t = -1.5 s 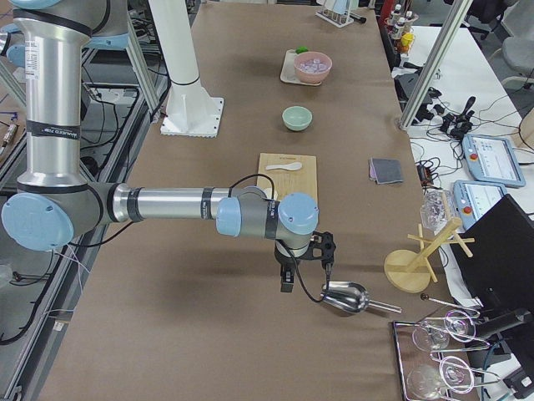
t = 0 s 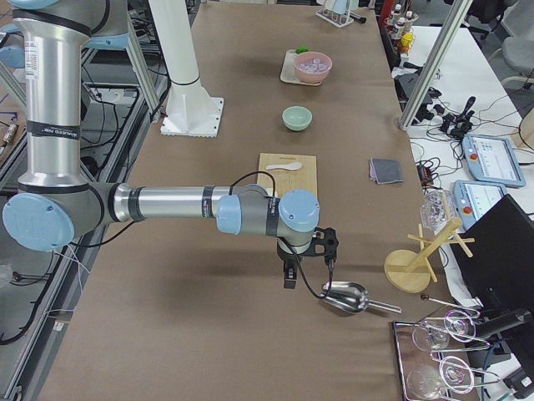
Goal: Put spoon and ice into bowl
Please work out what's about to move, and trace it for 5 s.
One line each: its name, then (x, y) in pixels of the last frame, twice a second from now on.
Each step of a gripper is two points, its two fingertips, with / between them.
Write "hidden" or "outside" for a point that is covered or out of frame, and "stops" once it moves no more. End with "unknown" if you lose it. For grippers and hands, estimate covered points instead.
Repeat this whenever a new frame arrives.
robot's left gripper: outside outside outside outside outside outside outside/(316, 4) (324, 12)/(322, 17) (326, 23)/(326, 28) (321, 38)/(323, 45) (317, 46)/(318, 54)
robot's right gripper: (289, 251)/(288, 281) (289, 251)/(288, 281) (290, 251)/(289, 281) (290, 250)/(289, 280) (290, 250)/(289, 280) (291, 249)/(290, 279) (293, 244)/(292, 274) (300, 221)/(303, 250) (298, 206)/(302, 234) (300, 202)/(302, 230) (301, 199)/(303, 228)

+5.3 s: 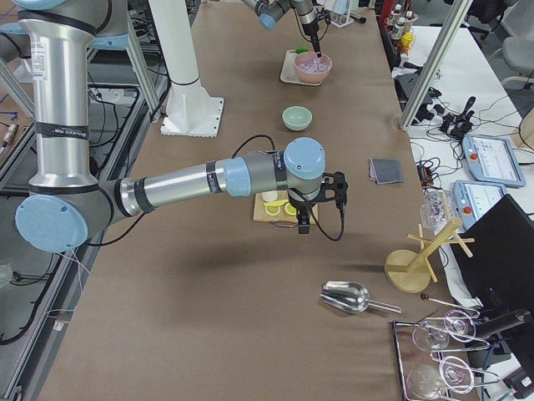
robot's right gripper: (301, 198)/(303, 227) (302, 184)/(302, 211) (305, 175)/(303, 201) (306, 173)/(304, 198) (305, 173)/(304, 198) (305, 174)/(303, 199) (305, 174)/(303, 199) (305, 174)/(303, 199) (306, 173)/(304, 198) (305, 173)/(304, 198) (307, 168)/(305, 193)

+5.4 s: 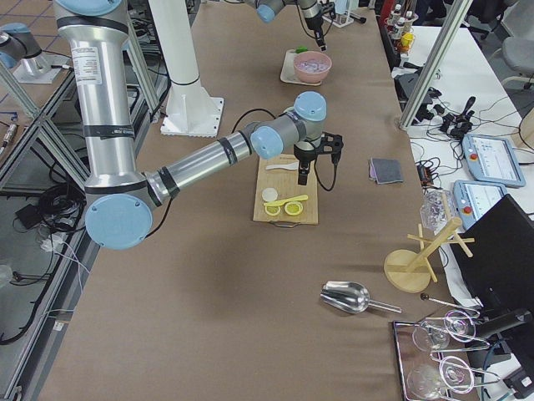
white spoon: (285, 166) (285, 166) (285, 166) (285, 166) (286, 163) (288, 160) (290, 156) (297, 145) (300, 135) (297, 128) (295, 120)
clear ice cube: (324, 49) (321, 61) (318, 72) (315, 82) (312, 86) (310, 91) (308, 94) hidden hidden hidden hidden
robot's left gripper: (321, 47)/(322, 50) (317, 62)/(318, 65) (313, 77)/(314, 79) (312, 81)/(313, 83) (311, 83)/(312, 86) (309, 86)/(310, 89) (305, 93)/(305, 96) (293, 102)/(293, 105) (292, 104)/(292, 107) (302, 89)/(302, 99) (322, 53)/(318, 63)
robot's right gripper: (305, 161)/(301, 182) (293, 157)/(291, 176) (284, 152)/(285, 169) (281, 158)/(283, 172) (280, 162)/(281, 172) (280, 166)/(280, 169) (286, 155)/(286, 158) (295, 143)/(296, 146) (297, 136)/(297, 139) (293, 130)/(294, 133) (293, 117)/(293, 120)

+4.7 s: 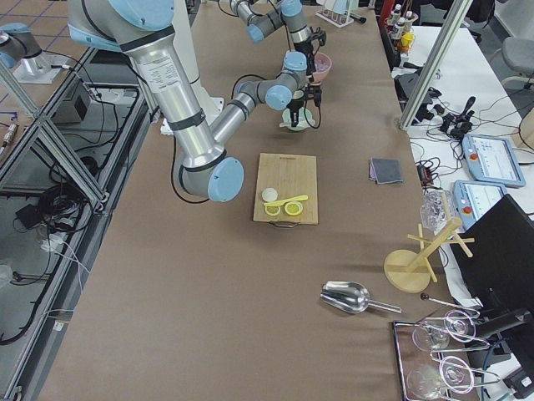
robot's left gripper: (312, 74)/(310, 83) (329, 35)/(324, 46) (337, 12)/(332, 23) (335, 12)/(329, 23) (333, 12)/(328, 22) (325, 3)/(321, 12) outside/(307, 5) outside/(301, 1) outside stops
robot's right gripper: (293, 124)/(293, 127) (292, 115)/(292, 117) (289, 110)/(289, 113) (290, 104)/(292, 114) (302, 116)/(307, 130) (313, 156)/(325, 171) (322, 187)/(333, 204) (315, 229)/(321, 256) (298, 253)/(299, 283) stops

